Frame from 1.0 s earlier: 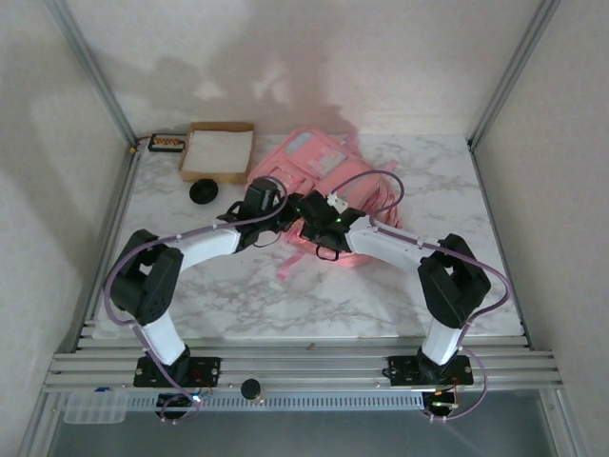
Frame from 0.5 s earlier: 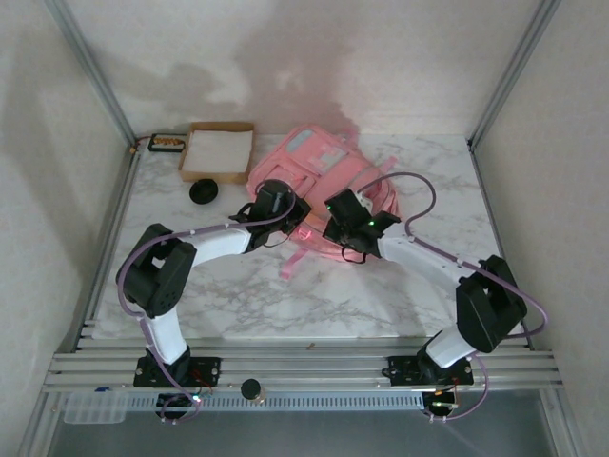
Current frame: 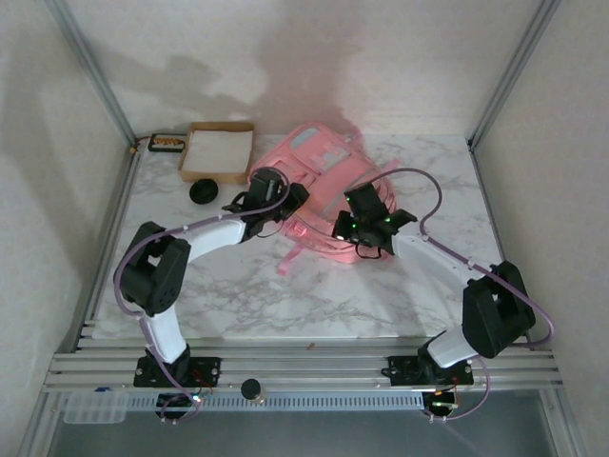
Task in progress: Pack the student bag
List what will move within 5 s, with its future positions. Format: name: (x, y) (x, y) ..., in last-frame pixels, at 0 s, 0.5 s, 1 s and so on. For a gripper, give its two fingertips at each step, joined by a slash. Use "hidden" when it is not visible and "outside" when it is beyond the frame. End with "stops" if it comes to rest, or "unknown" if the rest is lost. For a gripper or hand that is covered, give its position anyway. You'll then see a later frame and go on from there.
pink backpack: (322, 189) (321, 189) (315, 189) (305, 189) (308, 186) stops
robot's left gripper: (298, 202)/(306, 194) (324, 228)/(327, 221) (321, 219)/(321, 219) (259, 202)/(259, 202) (277, 201)/(277, 201) (277, 202)/(277, 201) (276, 203)/(276, 202) (267, 198)/(268, 197) (296, 226)/(303, 209) (298, 230)/(300, 214) (302, 222)/(302, 208)
robot's right gripper: (339, 230)/(340, 230) (337, 234)/(338, 234) (347, 230)/(348, 230) (359, 225)/(359, 225) (291, 221)/(305, 220) (289, 219)/(300, 220) (298, 219)/(299, 219) (333, 214)/(333, 214) (324, 221)/(325, 221) stops

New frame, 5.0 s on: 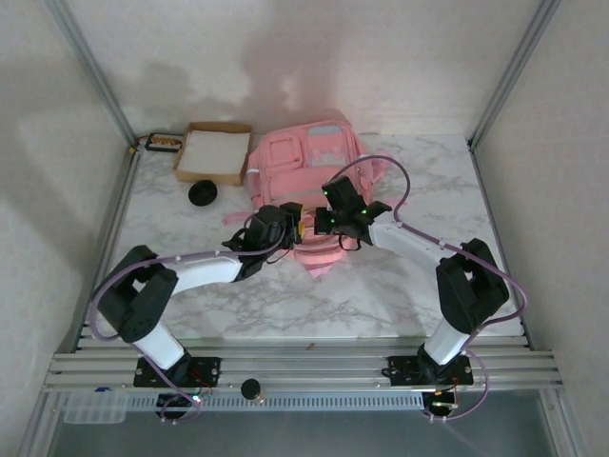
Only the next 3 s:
robot's left gripper: (302, 222)/(302, 208) (300, 208)/(300, 207) (292, 209)/(292, 208) (282, 204)/(282, 204) (278, 195)/(279, 195) (230, 200)/(252, 179) (156, 236)/(187, 220)
robot's right gripper: (320, 222)/(320, 222) (326, 220)/(326, 220) (345, 214)/(346, 214) (343, 210)/(343, 210) (343, 203)/(343, 203) (393, 177)/(427, 181) (426, 220)/(458, 230)

